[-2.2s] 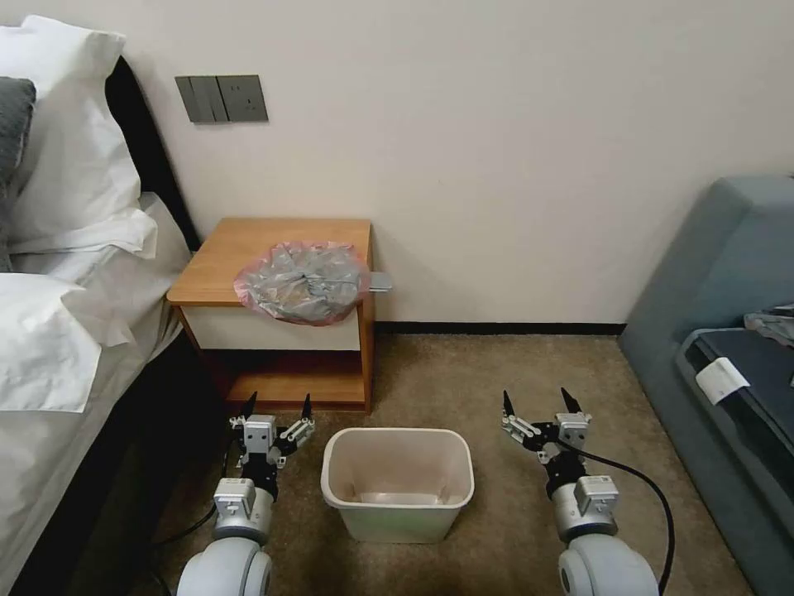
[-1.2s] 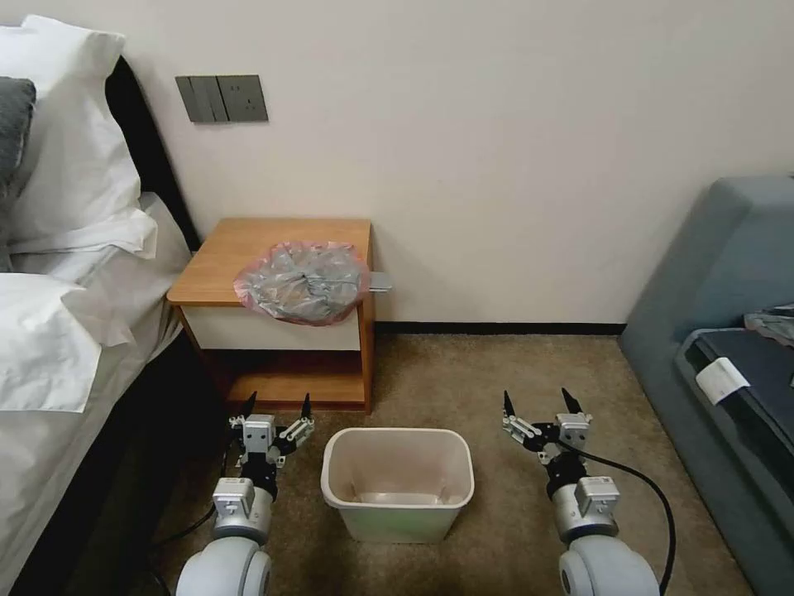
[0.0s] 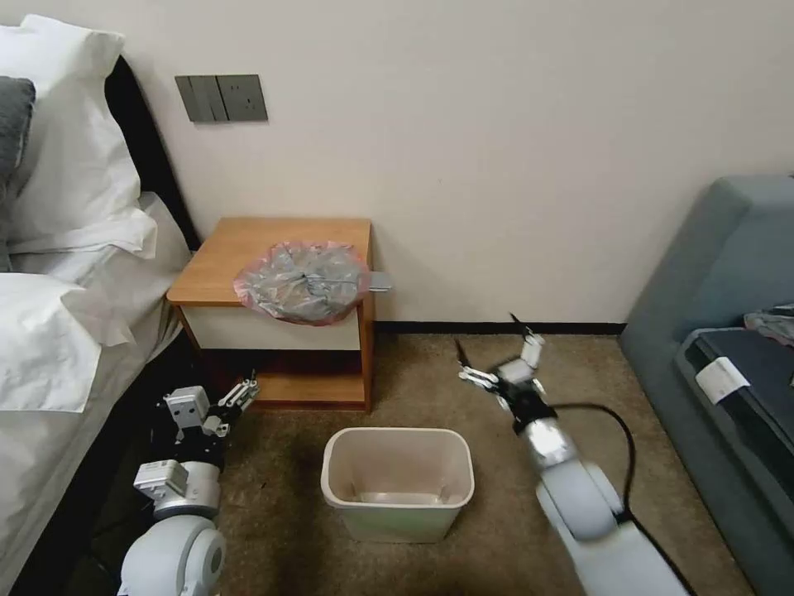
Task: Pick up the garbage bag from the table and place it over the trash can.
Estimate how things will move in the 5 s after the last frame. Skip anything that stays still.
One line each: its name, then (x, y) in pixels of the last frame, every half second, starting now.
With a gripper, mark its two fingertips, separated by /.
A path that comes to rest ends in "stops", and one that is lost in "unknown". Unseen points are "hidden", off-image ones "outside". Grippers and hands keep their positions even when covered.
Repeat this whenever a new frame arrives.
gray garbage bag with pink rim: (306, 283) (306, 283) (306, 283) (306, 283) (310, 283) (308, 314) (329, 394) (347, 446) (345, 456) (348, 470) (353, 472)
robot's left gripper: (190, 362)/(251, 353) (201, 373)/(257, 361) (200, 368)/(256, 356) (198, 369)/(253, 356) (196, 372)/(251, 358) (184, 369)/(238, 352) (178, 361)/(230, 340) (182, 361)/(234, 341) (187, 358)/(241, 340) stops
robot's right gripper: (509, 314)/(458, 340) (427, 270)/(406, 308) (394, 264)/(382, 299) (382, 273)/(377, 288) (383, 282)/(383, 282) (385, 315)/(385, 316) (400, 395)/(399, 395) (410, 429)/(410, 429) (412, 445)/(412, 445) (435, 443)/(422, 472) (468, 420)/(438, 472)

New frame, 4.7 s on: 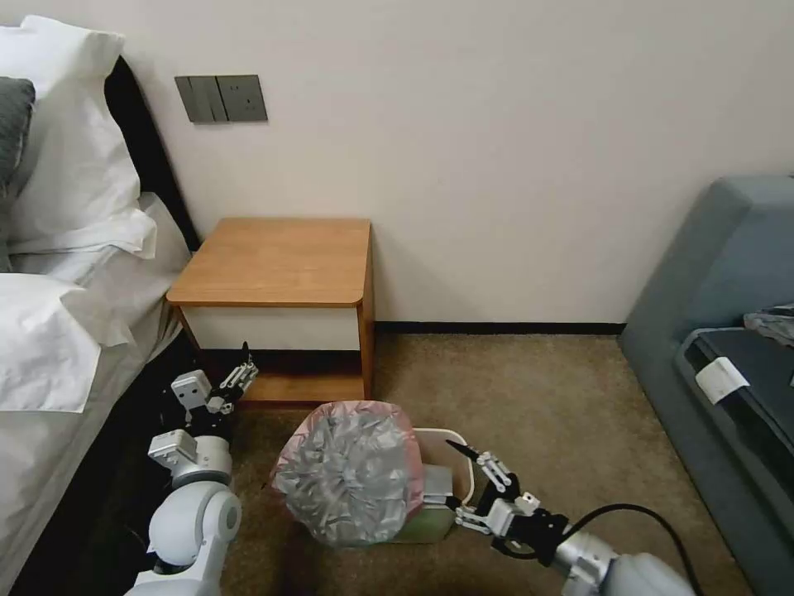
gray garbage bag with pink rim: (354, 473) (352, 471) (352, 469) (352, 471) (355, 475) (357, 477) (360, 477) (360, 477) (360, 482) (354, 469) (350, 447)
pale green trash can: (397, 483) (397, 483) (397, 483) (397, 483) (397, 483) (397, 483) (397, 483) (397, 483) (397, 483) (390, 467) (385, 445)
robot's left gripper: (193, 358)/(246, 340) (192, 356)/(246, 339) (206, 355)/(260, 342) (257, 382)/(308, 383) (289, 449)/(340, 454) (299, 443)/(347, 443) (297, 442)/(344, 442) (304, 432)/(349, 434) (316, 445)/(344, 447) (329, 451)/(333, 451) (319, 399)/(321, 399)
robot's right gripper: (452, 442)/(434, 483) (468, 412)/(440, 465) (474, 419)/(453, 477) (480, 401)/(461, 464) (478, 402)/(459, 467) (472, 409)/(454, 476) (471, 413)/(452, 480) (471, 417)/(451, 486) (468, 419)/(446, 487) (468, 415)/(444, 484) (448, 381)/(394, 404)

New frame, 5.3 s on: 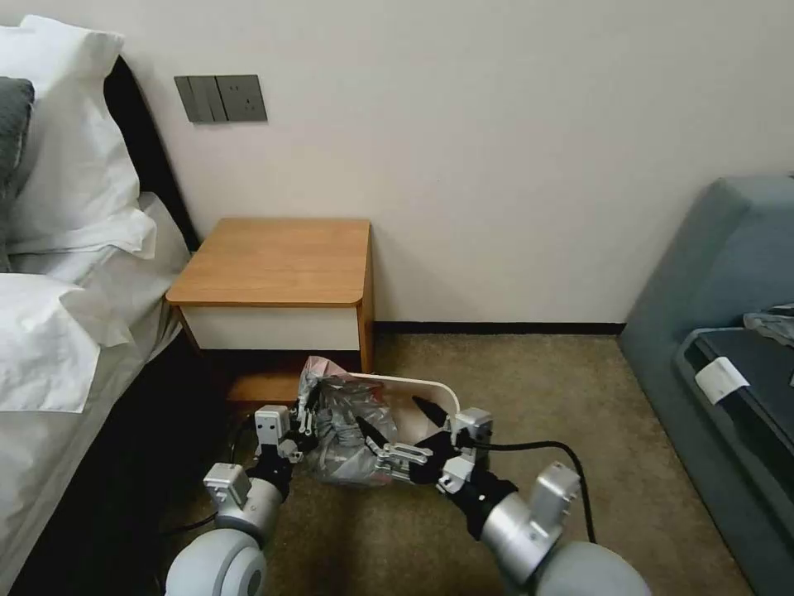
gray garbage bag with pink rim: (349, 426) (353, 430) (357, 434) (360, 437) (358, 436) (357, 433) (371, 428) (383, 425) (387, 416) (379, 406) (365, 393)
pale green trash can: (383, 426) (390, 429) (396, 432) (401, 434) (400, 433) (392, 431) (396, 433) (399, 433) (395, 424) (382, 410) (369, 394)
robot's left gripper: (315, 383)/(318, 383) (328, 380)/(331, 380) (330, 383)/(333, 383) (332, 383)/(335, 384) (327, 383)/(330, 383) (322, 388)/(324, 388) (321, 388)/(324, 389) (322, 387)/(325, 387) (317, 380)/(320, 380) (303, 371)/(306, 371) (294, 365)/(296, 364)
robot's right gripper: (414, 400)/(361, 420) (405, 393)/(354, 405) (413, 393)/(365, 403) (393, 400)/(363, 408) (379, 404)/(379, 404) (368, 396)/(368, 396) (399, 367)/(399, 367) (433, 365)/(433, 365) (460, 366)/(460, 366) (467, 375)/(462, 377) (490, 382)/(457, 399)

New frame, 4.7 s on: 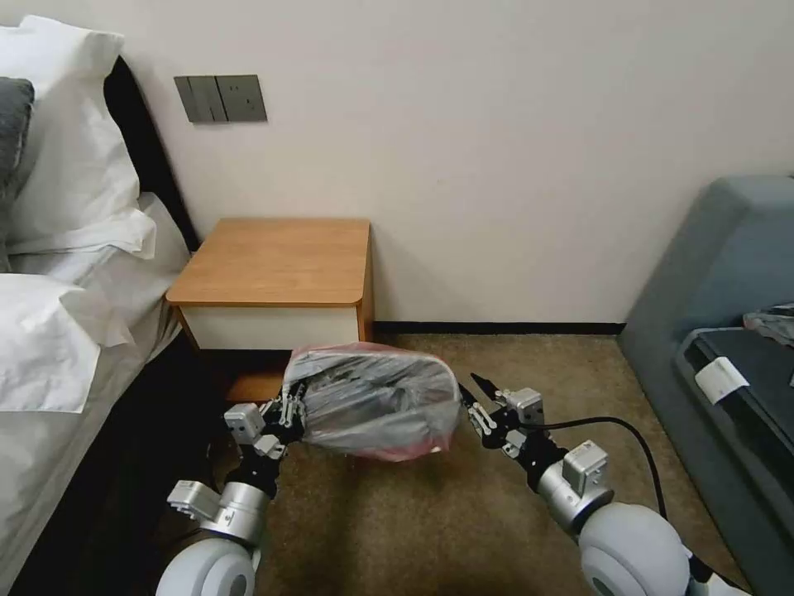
gray garbage bag with pink rim: (372, 401) (361, 387) (355, 379) (357, 379) (359, 380) stops
pale green trash can: (376, 402) (364, 389) (358, 381) (360, 382) (362, 382) stops
robot's left gripper: (298, 364)/(301, 364) (290, 366)/(292, 366) (282, 362)/(284, 361) (288, 363)/(290, 363) (291, 367)/(293, 366) (292, 365)/(294, 364) (292, 365)/(294, 364) (287, 361)/(289, 361) (284, 361)/(286, 360) (295, 372)/(297, 371) (294, 371)/(295, 370)
robot's right gripper: (477, 377)/(461, 385) (510, 380)/(465, 401) (481, 404)/(429, 408) (465, 383)/(411, 417) (441, 380)/(388, 416) (432, 381)/(404, 402) (419, 391)/(418, 392) (425, 391)/(425, 391) (429, 403)/(429, 403) (442, 401)/(442, 401) (438, 424)/(414, 444)

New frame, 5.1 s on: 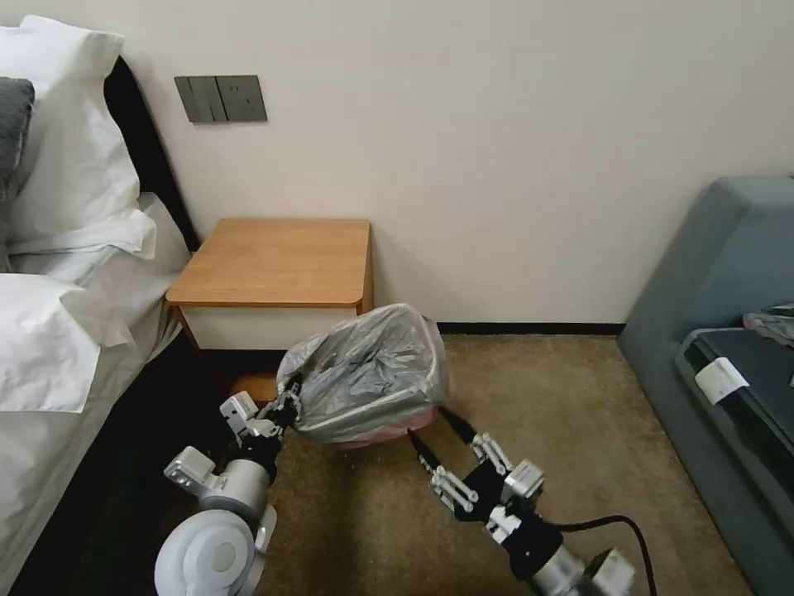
gray garbage bag with pink rim: (365, 377) (373, 377) stops
robot's left gripper: (297, 372)/(299, 371) (309, 375)/(310, 374) stops
robot's right gripper: (442, 414)/(413, 437) (503, 364)/(463, 359) (468, 358)/(438, 347) (466, 357)/(440, 350) (461, 353)/(438, 345) (459, 352)/(442, 345) (453, 350)/(448, 349) (457, 349)/(457, 349) (469, 355)/(469, 355) (484, 340)/(478, 339) (480, 353)/(455, 345)

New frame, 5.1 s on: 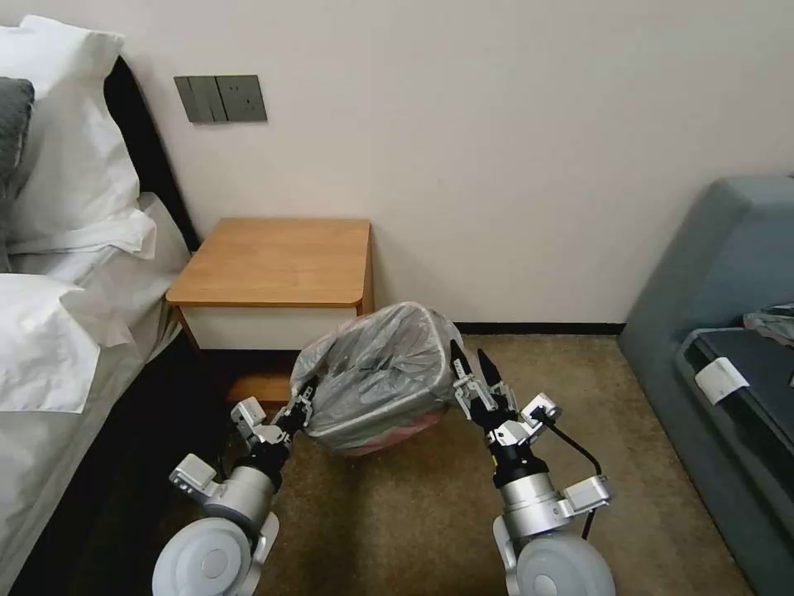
gray garbage bag with pink rim: (378, 379) (380, 377) (381, 377) (384, 378) (385, 381) (379, 392) (366, 409) (369, 407) (375, 411) (391, 428) (406, 441)
pale green trash can: (377, 380) (378, 379) (379, 378) (382, 379) (385, 382) (379, 394) (367, 413) (370, 411) (376, 414) (392, 432) (407, 444)
robot's left gripper: (314, 376)/(316, 375) (316, 375)/(317, 374) (316, 374)/(318, 372) (320, 375)/(321, 374) (320, 371)/(321, 370) (310, 374)/(312, 374) (302, 378)/(305, 378) (309, 372)/(312, 372) (316, 377)/(319, 377) (333, 387)/(336, 388) (348, 398)/(350, 398)
robot's right gripper: (479, 354)/(453, 346) (465, 350)/(454, 346) (457, 348)/(457, 348) (464, 351)/(464, 351) (477, 365)/(477, 365) (508, 348)/(505, 348) (451, 341)/(421, 371) (389, 388)/(387, 391) (376, 405)/(376, 405) (371, 431)/(371, 431) (373, 431)/(373, 432)

